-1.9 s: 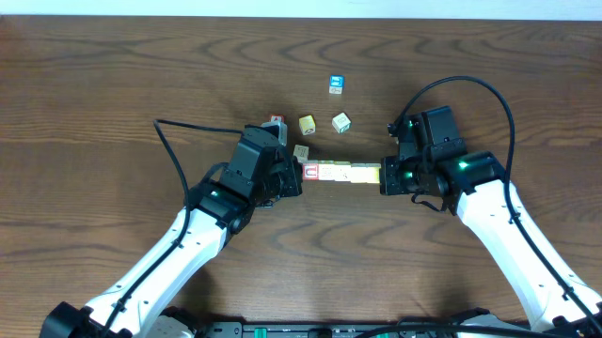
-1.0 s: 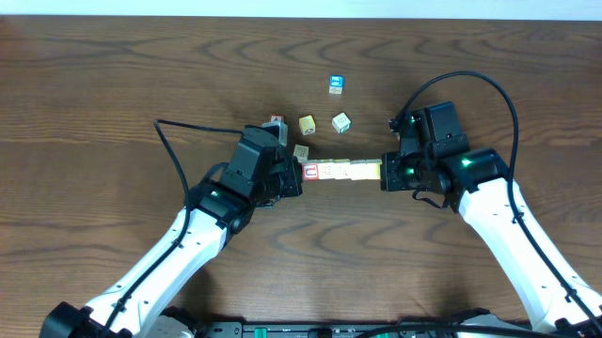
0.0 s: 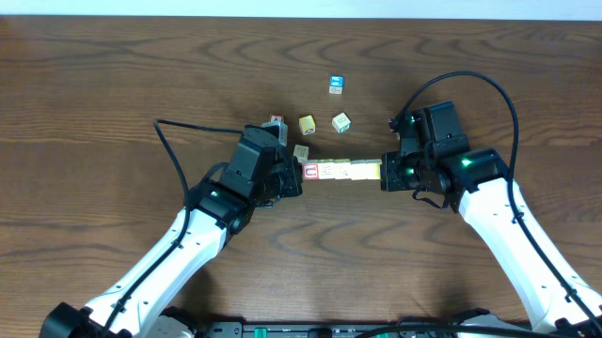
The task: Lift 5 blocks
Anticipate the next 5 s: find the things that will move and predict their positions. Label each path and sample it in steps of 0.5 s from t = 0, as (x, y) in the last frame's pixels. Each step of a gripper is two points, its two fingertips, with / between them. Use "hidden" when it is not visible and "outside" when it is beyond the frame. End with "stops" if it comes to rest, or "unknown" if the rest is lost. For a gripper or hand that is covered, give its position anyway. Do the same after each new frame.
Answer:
red U letter block: (310, 171) (310, 171) (310, 170) (311, 171) (311, 173) (312, 174) (311, 176) (310, 179) (311, 183) stops
white letter block: (326, 170) (326, 170) (326, 170) (327, 171) (327, 172) (328, 173) (326, 175) (325, 177) (326, 182) stops
white block with green side: (342, 169) (342, 169) (342, 169) (343, 170) (343, 171) (343, 173) (342, 174) (340, 176) (341, 180) (342, 183) (341, 185)
yellow letter block: (358, 170) (358, 170) (358, 170) (359, 171) (359, 172) (359, 173) (358, 175) (356, 176) (356, 179) (357, 182) (356, 184)
yellow letter block: (373, 170) (373, 170) (373, 170) (374, 170) (374, 171) (374, 172) (372, 174) (371, 175) (371, 177) (370, 182) (369, 183)
robot's left gripper: (305, 167)/(306, 167) (305, 167)/(306, 167) (304, 166)/(306, 166) (304, 168)/(305, 168) (305, 169)/(306, 169) (305, 172)/(307, 172) (305, 176)/(306, 176) (303, 177)/(305, 177) (305, 182)/(307, 182) (305, 183)/(307, 183) (305, 187)/(307, 187)
robot's right gripper: (381, 171)/(381, 171) (381, 171)/(381, 171) (381, 171)/(381, 171) (381, 172)/(381, 172) (382, 172)/(382, 172) (381, 174)/(381, 174) (380, 175)/(380, 175) (378, 176)/(378, 176) (380, 178)/(380, 178) (378, 183)/(378, 183) (378, 184)/(378, 184)

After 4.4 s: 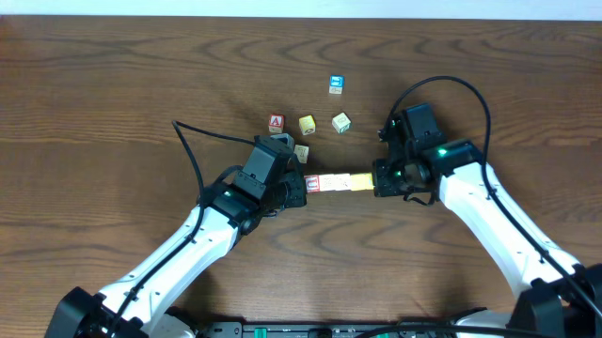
red U letter block: (311, 184) (311, 186) (311, 188) (310, 190) (310, 192) (310, 193) (310, 196) (310, 196) (310, 200) stops
white letter block: (326, 183) (326, 185) (325, 188) (324, 189) (324, 191) (323, 191) (323, 194) (323, 195) (323, 199) stops
white block with green side: (342, 182) (341, 184) (340, 187) (339, 188) (338, 190) (338, 190) (337, 193) (337, 195) (337, 198) stops
yellow letter block: (357, 182) (356, 184) (355, 186) (353, 187) (352, 189) (352, 189) (351, 192) (352, 195) (351, 198) (351, 200) (351, 203)
yellow letter block: (371, 181) (369, 183) (368, 185) (366, 186) (365, 188) (366, 188) (364, 190) (365, 194) (364, 197) (365, 199) (365, 202)
robot's left gripper: (305, 183)/(307, 183) (305, 187)/(306, 187) (306, 188)/(307, 188) (305, 189)/(306, 189) (304, 193)/(305, 193) (304, 193)/(306, 193) (304, 198)/(305, 198) (304, 198)/(306, 198) (304, 202)/(305, 202) (303, 207)/(305, 207) (305, 208)/(306, 208)
robot's right gripper: (379, 182)/(379, 182) (377, 184)/(377, 184) (378, 185)/(378, 185) (376, 187)/(376, 187) (375, 189)/(375, 189) (375, 189)/(375, 189) (374, 189)/(374, 189) (373, 192)/(373, 192) (372, 196)/(372, 196) (372, 197)/(372, 197) (376, 200)/(376, 200)

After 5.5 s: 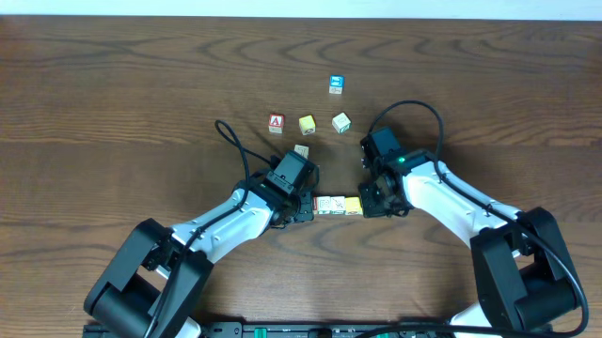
robot's left gripper: (303, 210)/(304, 210) (295, 206)/(298, 206) (264, 171)/(268, 171) (222, 110)/(251, 103) (217, 105)/(249, 97) (218, 87)/(251, 79) (165, 70)/(206, 63) (111, 141)/(155, 138) (127, 175)/(166, 173) (148, 185)/(182, 179) (156, 195)/(188, 187)
robot's right gripper: (375, 207)/(375, 207) (380, 201)/(380, 201) (385, 152)/(393, 152) (385, 90)/(432, 89) (388, 96)/(434, 95) stops

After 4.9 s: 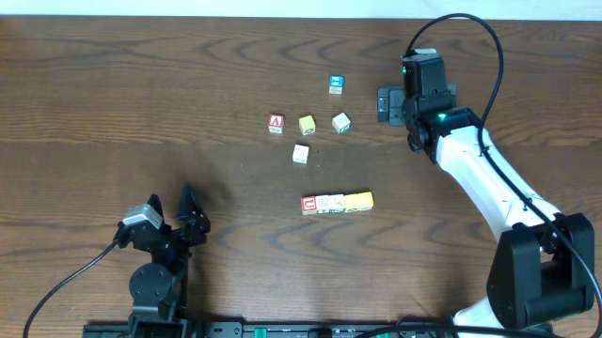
robot's right gripper: (388, 96)/(434, 95) (388, 96)/(434, 95) (387, 105)/(433, 102) (413, 114)/(476, 108) (476, 150)/(547, 149) (483, 182)/(551, 180) (446, 194)/(506, 184) (440, 188)/(493, 188) (435, 191)/(486, 192) stops

